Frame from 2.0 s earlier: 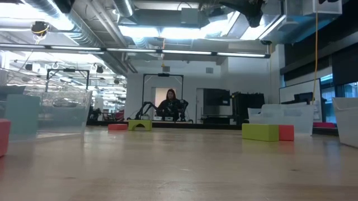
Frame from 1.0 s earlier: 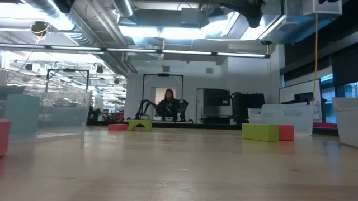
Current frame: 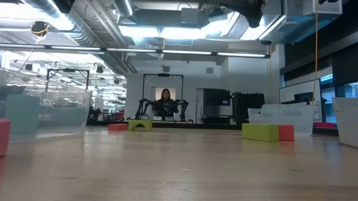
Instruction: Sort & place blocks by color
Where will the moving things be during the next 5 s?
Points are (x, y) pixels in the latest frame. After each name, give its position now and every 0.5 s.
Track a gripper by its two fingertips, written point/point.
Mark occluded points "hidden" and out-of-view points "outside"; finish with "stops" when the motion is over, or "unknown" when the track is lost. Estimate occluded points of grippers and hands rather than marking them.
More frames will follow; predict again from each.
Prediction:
tall teal block: (22, 115) (22, 115) (22, 115) (22, 115) (31, 115) (39, 116) stops

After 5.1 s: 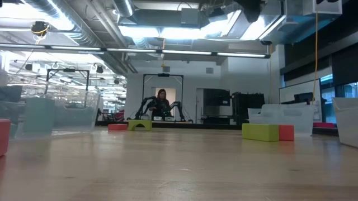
flat teal block: hidden hidden hidden hidden hidden hidden (81, 34) (35, 95) (32, 114) (37, 119) (40, 128)
robot's left gripper: outside outside outside outside outside outside (70, 41)/(66, 33) (18, 99)/(9, 96) (19, 116)/(12, 116) (26, 118)/(14, 117) (53, 52)/(44, 36)

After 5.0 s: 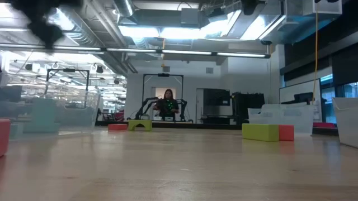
green arch block: (140, 125) (140, 125) (140, 125) (140, 125) (140, 125) (140, 125) (140, 125) (140, 125) (146, 93) (158, 39) (169, 4)
robot's left gripper: (53, 52)/(44, 36) outside outside outside (137, 17)/(140, 2) (144, 81)/(145, 77) (145, 120)/(143, 120) (141, 126)/(139, 126) (145, 103)/(144, 102) (161, 27)/(162, 20) (172, 8)/outside
robot's right gripper: outside outside outside outside outside outside outside outside outside outside outside/(195, 4)

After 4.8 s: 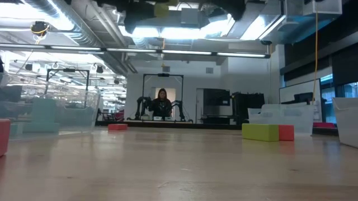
green arch block: (166, 6) (169, 3) (170, 1) hidden hidden hidden hidden (204, 3) (212, 5) (222, 7) (238, 38)
robot's left gripper: (168, 11)/(169, 1) (171, 6)/outside (172, 4)/outside (169, 4)/outside outside outside (173, 0)/outside (163, 0)/outside (124, 2)/outside (119, 9)/outside (119, 4)/outside
robot's right gripper: outside outside outside outside outside outside outside outside (225, 9)/(224, 17) (225, 4)/(226, 13) (228, 30)/(233, 34)

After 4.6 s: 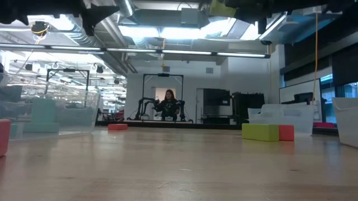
green arch block: (224, 7) (242, 45) (261, 83) (275, 115) (273, 123) hidden hidden hidden hidden hidden hidden
robot's left gripper: (119, 7)/outside (119, 4)/outside (118, 6)/outside (116, 3)/outside (116, 2)/outside (116, 1)/outside outside outside stops
robot's right gripper: (225, 4)/(226, 12) (231, 42)/(236, 44) (264, 92)/(268, 89) (265, 113)/(271, 112) (266, 117)/(273, 116) (264, 101)/(278, 103) (227, 26)/(230, 46) outside/(221, 16) outside outside (241, 29)/(250, 53)

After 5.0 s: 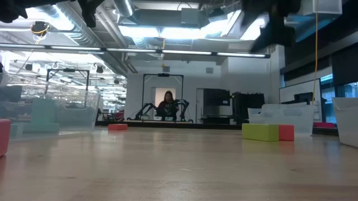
green rectangular block: (260, 132) (260, 130) (260, 128) (260, 126) (220, 48) (200, 14) (225, 41) (266, 87) (282, 115) (282, 124) (283, 125)
robot's left gripper: outside outside outside outside outside (159, 8)/outside outside outside outside outside outside
robot's right gripper: (241, 29)/(250, 53) (246, 116)/(263, 114) (241, 133)/(259, 129) (245, 129)/(253, 127) (199, 36)/(204, 48) outside/(188, 6) (218, 32)/(222, 39) (264, 88)/(271, 89) (269, 118)/(275, 118) (270, 125)/(278, 124) (262, 103)/(275, 104)

